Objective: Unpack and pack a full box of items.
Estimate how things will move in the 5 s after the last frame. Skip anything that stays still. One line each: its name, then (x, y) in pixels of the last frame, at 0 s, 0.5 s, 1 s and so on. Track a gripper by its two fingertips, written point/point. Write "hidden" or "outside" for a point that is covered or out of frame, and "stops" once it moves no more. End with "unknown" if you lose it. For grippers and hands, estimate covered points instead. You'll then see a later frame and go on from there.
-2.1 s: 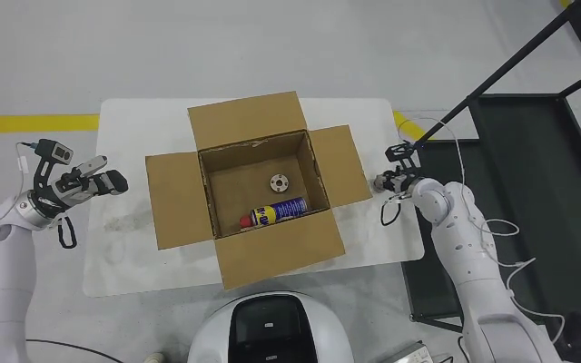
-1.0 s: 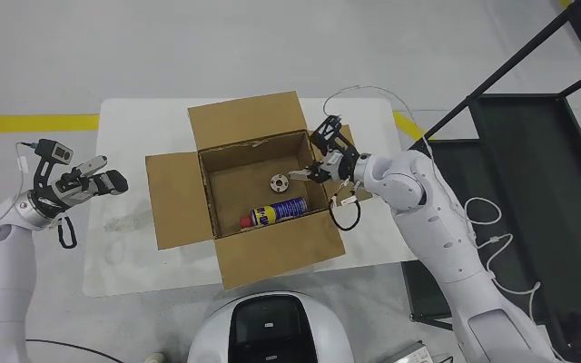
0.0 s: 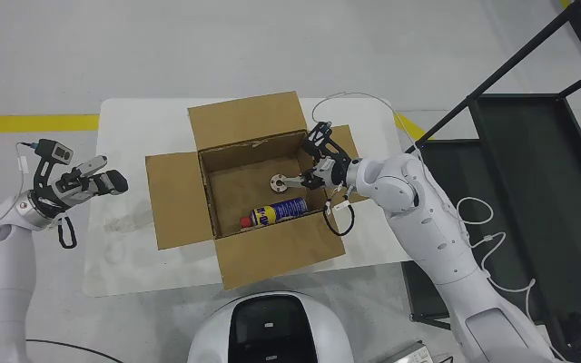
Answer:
robot's right gripper: (283, 186)/(311, 150) (283, 186)/(311, 150) (265, 194)/(292, 161) (259, 201)/(289, 170) (253, 200)/(284, 171) (259, 199)/(290, 171) (261, 198)/(292, 173) (265, 191)/(279, 179) (255, 183)/(264, 173) (261, 190)/(270, 179) (261, 190)/(270, 179)

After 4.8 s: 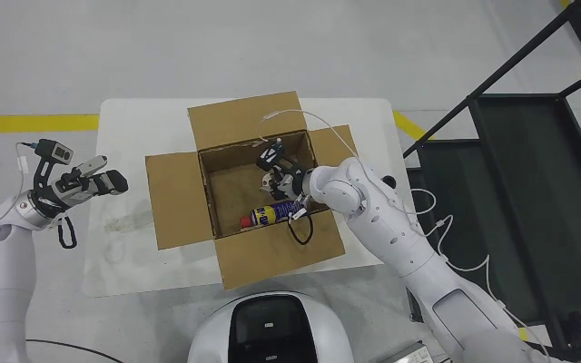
round metal flange: (271, 181) (271, 181) (280, 164) (357, 173) (382, 209) (385, 229) (385, 224) (385, 218) hidden hidden hidden
robot's right gripper: (261, 190)/(270, 179) (261, 190)/(270, 179) (269, 173)/(279, 161) (348, 171)/(361, 162) (369, 213)/(382, 206) (376, 233)/(390, 229) (371, 224)/(384, 221) (372, 214)/(385, 212) (364, 212)/(401, 209) (353, 172)/(400, 165) (275, 185)/(303, 151)

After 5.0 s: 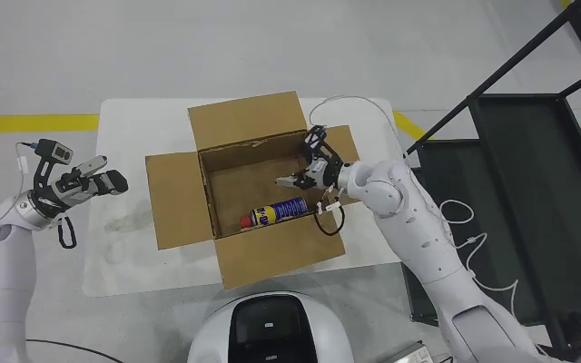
WD-40 spray can: (274, 213) (274, 213) (274, 213) (274, 213) (274, 212) (275, 206) (268, 190) (260, 173) (286, 157) (352, 159) (379, 157)
robot's right gripper: (275, 185)/(303, 151) (263, 211)/(274, 166) (265, 217)/(273, 171) (263, 225)/(261, 180) (262, 230)/(261, 186) (261, 226)/(261, 193) (260, 201)/(263, 181) (247, 182)/(248, 161) (264, 168)/(267, 143) (345, 160)/(360, 134) (350, 165)/(366, 140)

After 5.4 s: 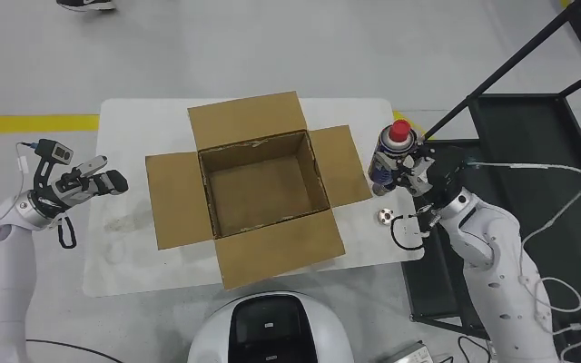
WD-40 spray can: (390, 154) (415, 213) (416, 210) (400, 232) (387, 229) (379, 227) (379, 227) (380, 231) (380, 231) (380, 226) (379, 215)
robot's right gripper: (372, 153)/(394, 133) (401, 212)/(426, 197) (403, 207)/(427, 192) (389, 227)/(411, 218) (369, 233)/(390, 223) (366, 221)/(387, 213) (362, 227)/(392, 216) (367, 247)/(411, 229) (357, 246)/(398, 228) (360, 232)/(392, 220) (362, 216)/(383, 204)

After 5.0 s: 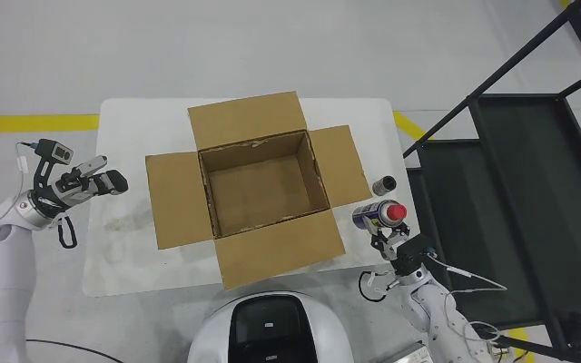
WD-40 spray can: (379, 215) (358, 184) (351, 179) (330, 178) (309, 177) (290, 180) (265, 194) (255, 207) (255, 208) (255, 204) (256, 211)
robot's right gripper: (362, 216)/(383, 204) (335, 190)/(357, 172) (330, 185)/(353, 164) (301, 183)/(319, 159) (293, 191)/(305, 166) (277, 194)/(275, 169) (282, 211)/(274, 168) (294, 199)/(293, 145) (304, 205)/(298, 153) (305, 199)/(303, 147) (298, 197)/(295, 147)

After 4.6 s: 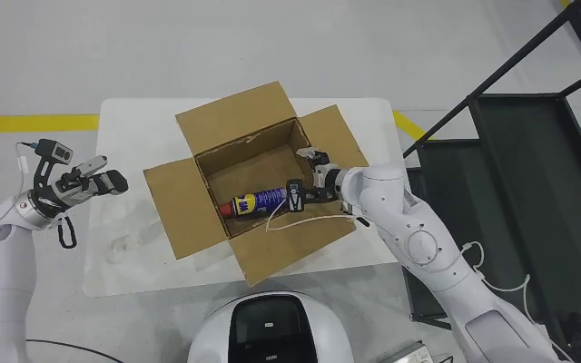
robot's right gripper: (305, 199)/(302, 148) (300, 198)/(294, 149) (302, 214)/(290, 165) (310, 195)/(328, 138) (369, 212)/(408, 166) (371, 215)/(410, 171) (387, 244)/(425, 220) (371, 235)/(407, 213) (370, 228)/(405, 210) (375, 222)/(391, 214) (377, 216)/(387, 210)

